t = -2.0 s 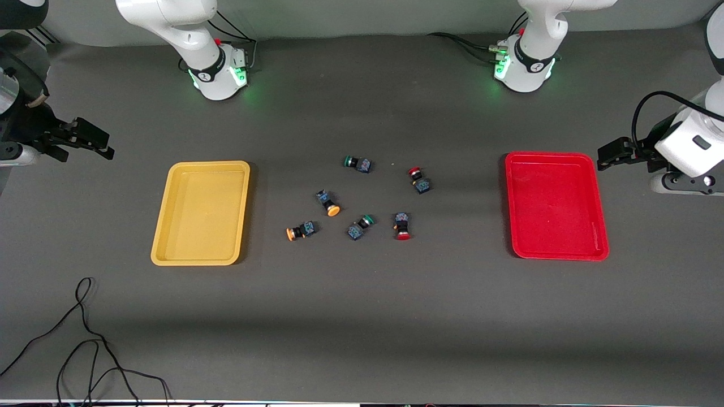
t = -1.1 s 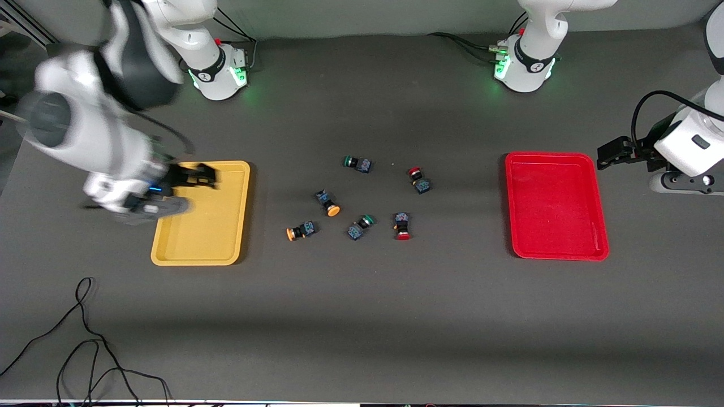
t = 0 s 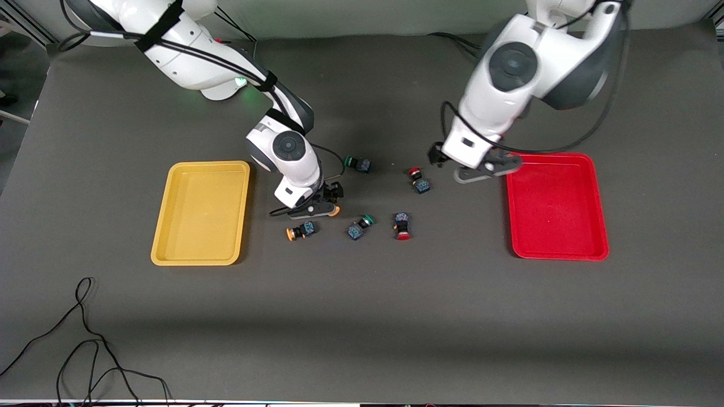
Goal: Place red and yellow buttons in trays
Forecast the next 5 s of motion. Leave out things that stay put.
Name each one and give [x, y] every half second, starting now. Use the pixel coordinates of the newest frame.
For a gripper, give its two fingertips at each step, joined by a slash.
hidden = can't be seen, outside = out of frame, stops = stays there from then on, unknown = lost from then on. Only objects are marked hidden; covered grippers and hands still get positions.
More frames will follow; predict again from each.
yellow push button: [328, 202] [321, 200] [274, 197] [210, 192] [205, 192] [201, 191] hidden [201, 191] [201, 191] hidden hidden
yellow push button: [301, 231] [301, 231] [301, 231] [301, 231] [301, 231] [301, 231] [301, 231] [301, 231] [301, 231] [276, 230] [252, 231]
red push button: [420, 180] [420, 180] hidden hidden hidden [468, 163] [562, 181] [546, 205] [540, 209] stops
robot's left gripper: [439, 164]/[475, 155] [420, 175]/[452, 164] [409, 193]/[436, 183] [411, 192]/[430, 184] [417, 191]/[428, 186] [466, 174]/[482, 172] [561, 192]/[578, 192] [539, 215]/[552, 215] [529, 216]/[556, 217] [549, 205]/[587, 206] [469, 201]/[505, 199]
robot's right gripper: [307, 204]/[334, 200] [315, 205]/[325, 204] [262, 202]/[273, 201] [200, 193]/[210, 194] [187, 189]/[197, 189] [195, 196]/[215, 196] [255, 220]/[281, 229] [294, 218]/[309, 241] [301, 221]/[308, 234] [289, 219]/[297, 229] [200, 223]/[211, 230]

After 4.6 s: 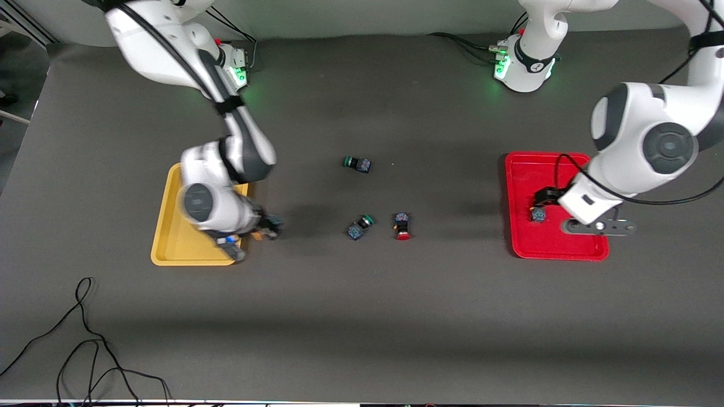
yellow push button: [267, 230] [247, 231] [226, 233] [207, 234] stops
red push button: [402, 226] hidden hidden hidden hidden hidden [565, 196] [572, 201] stops
robot's left gripper: [540, 204]/[578, 205] [440, 204]/[475, 201] [390, 225]/[421, 225] [392, 230]/[411, 229] [399, 229]/[410, 228] [468, 214]/[481, 213] [567, 203]/[579, 202] [564, 207]/[582, 207] [595, 204]/[632, 204] [610, 171]/[651, 173] [600, 158]/[646, 164]
robot's right gripper: [264, 219]/[273, 228] [195, 222]/[206, 228] [186, 220]/[210, 233] [185, 225]/[211, 238] [160, 228]/[190, 239] [129, 199]/[164, 204] [120, 189]/[156, 193] [117, 187]/[153, 191] [113, 186]/[150, 189] [106, 187]/[143, 188] [99, 179]/[139, 178]

